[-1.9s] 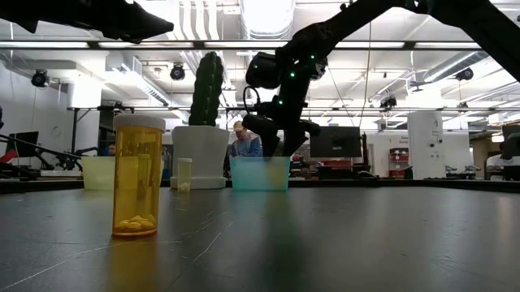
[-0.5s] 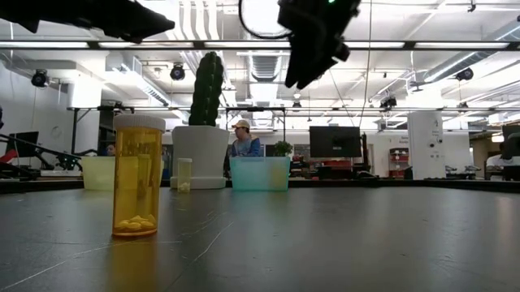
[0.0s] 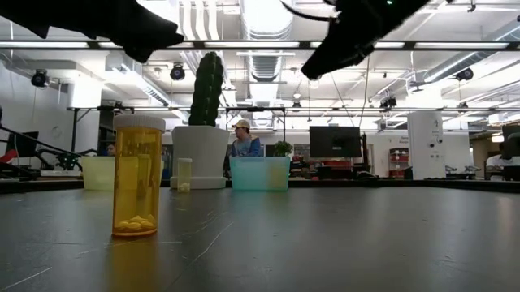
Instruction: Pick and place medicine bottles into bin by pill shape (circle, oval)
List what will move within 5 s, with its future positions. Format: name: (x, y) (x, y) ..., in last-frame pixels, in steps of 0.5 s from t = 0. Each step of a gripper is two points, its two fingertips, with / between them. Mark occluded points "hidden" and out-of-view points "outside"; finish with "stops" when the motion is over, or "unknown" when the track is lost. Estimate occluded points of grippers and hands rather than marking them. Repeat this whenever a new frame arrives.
small pale yellow pill bottle: (184, 175) (184, 175) (184, 175) (184, 175) (184, 175) (184, 175) (184, 175) (184, 175) (182, 166) (163, 135) (142, 121)
left gripper: (184, 38)/(177, 27) (189, 74)/(189, 58) (185, 106)/(192, 93) (183, 126)/(192, 117) (181, 146)/(192, 142) (179, 155)/(194, 153) (177, 163)/(195, 161) (178, 168)/(195, 168) (177, 157)/(191, 157) (158, 128)/(171, 128) (137, 116)/(148, 116)
right gripper: (301, 70)/(310, 79) (331, 47)/(334, 56) (349, 35)/(349, 45) (349, 41)/(349, 50) (349, 47)/(350, 54) stops

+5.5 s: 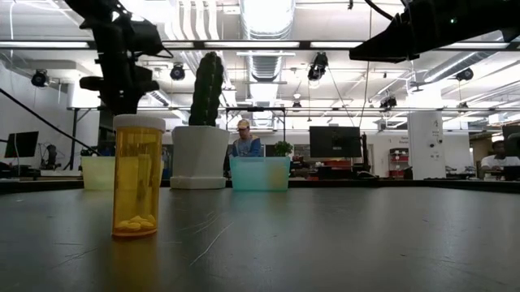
small pale yellow pill bottle: (130, 133) (130, 144) (130, 155) (124, 165) hidden hidden hidden hidden hidden hidden hidden
left gripper: (123, 127)/(135, 127) (124, 138)/(136, 138) (123, 149)/(135, 149) (118, 159)/(131, 159) (116, 161)/(133, 161) (115, 163)/(135, 163) (126, 140)/(142, 137) (140, 111)/(151, 104) (173, 65)/(179, 53) (202, 18)/(201, 6) (186, 27)/(184, 26)
right gripper: (349, 51)/(350, 58) (350, 52)/(350, 59) (350, 54)/(351, 61) (350, 54)/(351, 61) (350, 54)/(351, 61) (350, 54)/(351, 61) (350, 53)/(351, 61) (350, 53)/(351, 60) (350, 51)/(350, 58) (348, 50)/(350, 59) (338, 60)/(340, 73)

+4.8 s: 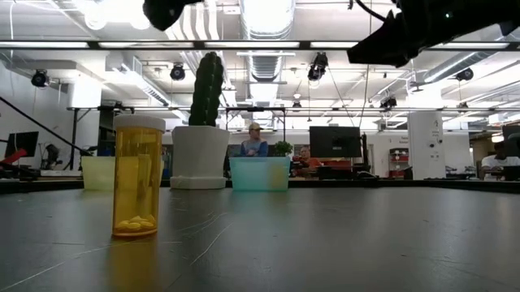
small blue pill bottle: (143, 175) (143, 175) (143, 175) (143, 175) (143, 175) (143, 175) (147, 183) (150, 189) (165, 188) (171, 187) (198, 136)
left gripper: (203, 0)/(199, 0) (159, 68)/(161, 64) (149, 85)/(154, 82) (149, 81)/(154, 78) (147, 70)/(152, 66) (145, 69)/(149, 65) (144, 59)/(148, 55) (145, 53)/(149, 48) (146, 53)/(150, 49) stops
right gripper: (347, 52)/(350, 62) (326, 71)/(324, 88) (285, 98)/(290, 104) (210, 94)/(216, 100) (160, 113)/(166, 118) (145, 140)/(152, 143) (139, 158)/(152, 160) (136, 163)/(160, 167) (142, 186)/(171, 185) (151, 191)/(164, 192) (184, 139)/(192, 142)

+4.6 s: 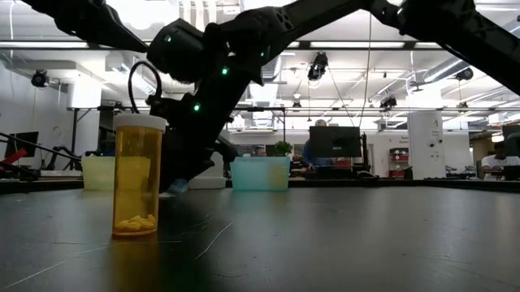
small blue pill bottle: (171, 187) (205, 123) (225, 65) (227, 18) hidden hidden hidden hidden hidden hidden hidden
left gripper: (146, 53)/(150, 49) (148, 49)/(151, 45) (155, 40)/(157, 36) (183, 12)/(183, 8) (221, 0)/(215, 0) (237, 0)/(225, 0) (246, 0)/(231, 0) stops
right gripper: (154, 191)/(162, 192) (192, 126)/(200, 129) (209, 64)/(216, 68) (216, 8)/(223, 14) (223, 0)/(230, 0) outside outside outside outside outside outside

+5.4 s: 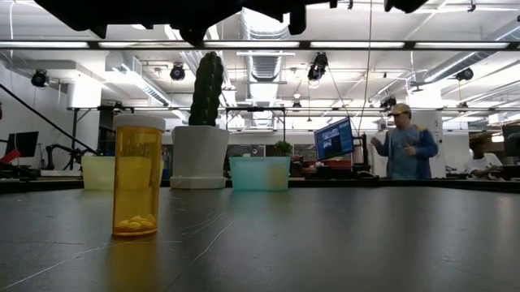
small blue pill bottle: hidden (229, 8) (228, 7) (227, 7) (228, 7) (228, 7) (228, 7) (230, 9) (232, 19) (236, 38) (243, 100)
left gripper: (242, 8)/(233, 0) (241, 32)/(237, 26) (240, 39)/(238, 33) (240, 40)/(238, 35) (240, 41)/(238, 35) (240, 41)/(238, 35) (240, 40)/(238, 35) (239, 39)/(236, 33) (229, 39)/(226, 33) (217, 37)/(214, 30) (197, 28)/(196, 22)
right gripper: (223, 0)/(232, 0) (222, 0)/(234, 0) (221, 0)/(233, 0) (221, 0)/(233, 0) (222, 0)/(234, 1) (222, 0)/(235, 3) (222, 0)/(236, 3) (223, 1)/(236, 4) (223, 6)/(235, 10) (225, 21)/(237, 26) (235, 89)/(245, 91)

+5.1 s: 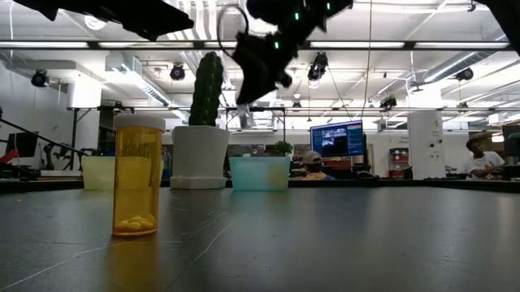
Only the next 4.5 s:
small blue pill bottle: (245, 113) (257, 145) (253, 156) (253, 170) stops
left gripper: (193, 26)/(192, 20) (186, 22)/(183, 14) (187, 21)/(184, 13) (187, 21)/(184, 13) (187, 21)/(184, 13) (191, 31)/(188, 21) (195, 41)/(192, 28) (211, 36)/(208, 16) (199, 43)/(189, 34) (168, 69)/(172, 63)
right gripper: (237, 102)/(247, 104) (251, 136)/(262, 137) (246, 146)/(258, 147) (245, 160)/(258, 161) (241, 152)/(257, 154) (260, 119)/(272, 124) (278, 86)/(287, 94) (300, 45)/(305, 54) (323, 19)/(323, 29) (329, 17)/(327, 26)

